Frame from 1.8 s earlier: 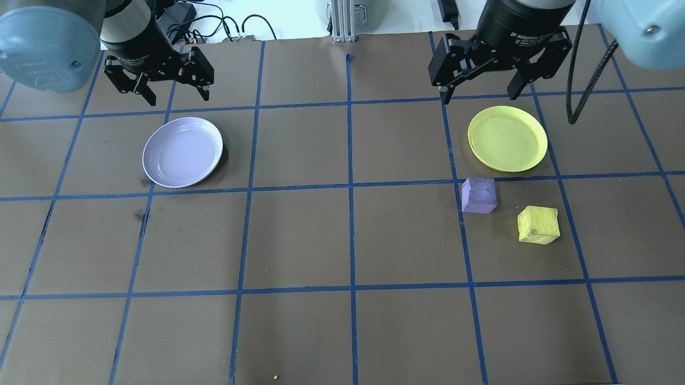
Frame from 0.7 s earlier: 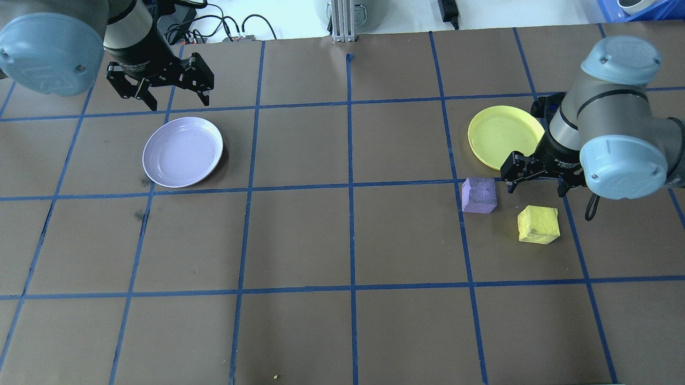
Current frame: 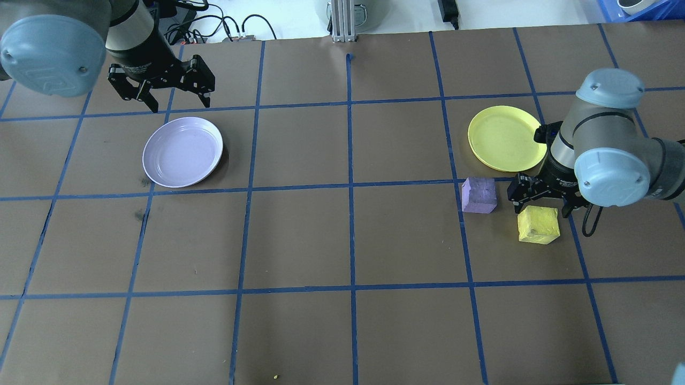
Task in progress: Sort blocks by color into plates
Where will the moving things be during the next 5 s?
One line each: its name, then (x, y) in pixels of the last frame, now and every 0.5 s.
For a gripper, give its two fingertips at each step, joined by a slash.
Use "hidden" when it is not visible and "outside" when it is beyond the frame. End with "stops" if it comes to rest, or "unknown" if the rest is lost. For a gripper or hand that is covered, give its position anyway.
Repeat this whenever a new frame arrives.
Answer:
yellow block: (538, 225) (538, 225) (535, 185) (531, 137) (517, 128) (511, 130) (511, 130) (511, 130) hidden hidden hidden
purple block: (478, 195) (478, 195) (478, 195) (478, 195) (478, 195) (478, 195) (478, 195) (478, 195) (477, 194) (472, 188) (440, 185)
right gripper: (517, 213)/(564, 217) (522, 223)/(559, 222) (520, 185)/(554, 181) (516, 137)/(549, 131) (503, 128)/(535, 121) (493, 125)/(534, 121) (466, 131)/(513, 129) (456, 167)/(501, 167) (458, 188)/(495, 187) (458, 185)/(488, 182) (425, 180)/(456, 178)

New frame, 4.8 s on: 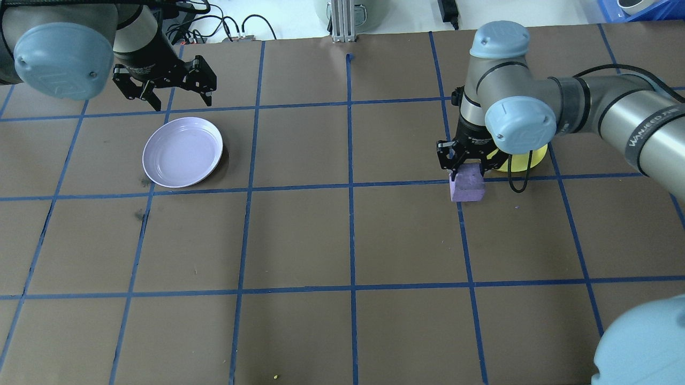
purple block: (467, 183) (411, 188) (337, 204) (313, 215) (311, 223) stops
left gripper: (158, 110)/(210, 105) (158, 109)/(210, 105) (158, 110)/(209, 106) (156, 111)/(207, 107) (156, 111)/(207, 108) (159, 111)/(210, 107) (184, 122)/(235, 118) (239, 164)/(287, 162) (259, 194)/(306, 194) (277, 216)/(322, 219) (288, 224)/(331, 228)
right gripper: (453, 179)/(484, 175) (397, 182)/(428, 181) (322, 197)/(352, 197) (298, 209)/(328, 210) (296, 218)/(327, 218) (304, 197)/(349, 198) (386, 161)/(438, 160) (450, 135)/(513, 128) (459, 130)/(524, 122) (457, 122)/(520, 115) (456, 120)/(519, 112)

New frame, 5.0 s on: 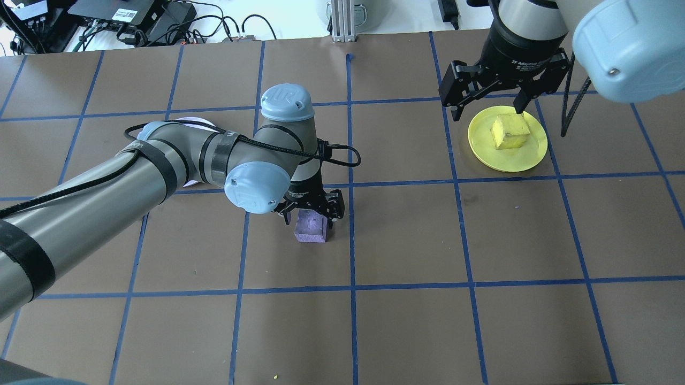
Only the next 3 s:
purple block: (311, 225) (311, 224) (294, 205) (245, 149) (181, 124) (167, 132) (188, 138)
left gripper: (288, 224)/(331, 228) (292, 224)/(328, 228) (280, 204)/(307, 208) (229, 149)/(257, 153) (164, 123)/(189, 129) (148, 130)/(174, 137) (148, 133)/(185, 136)

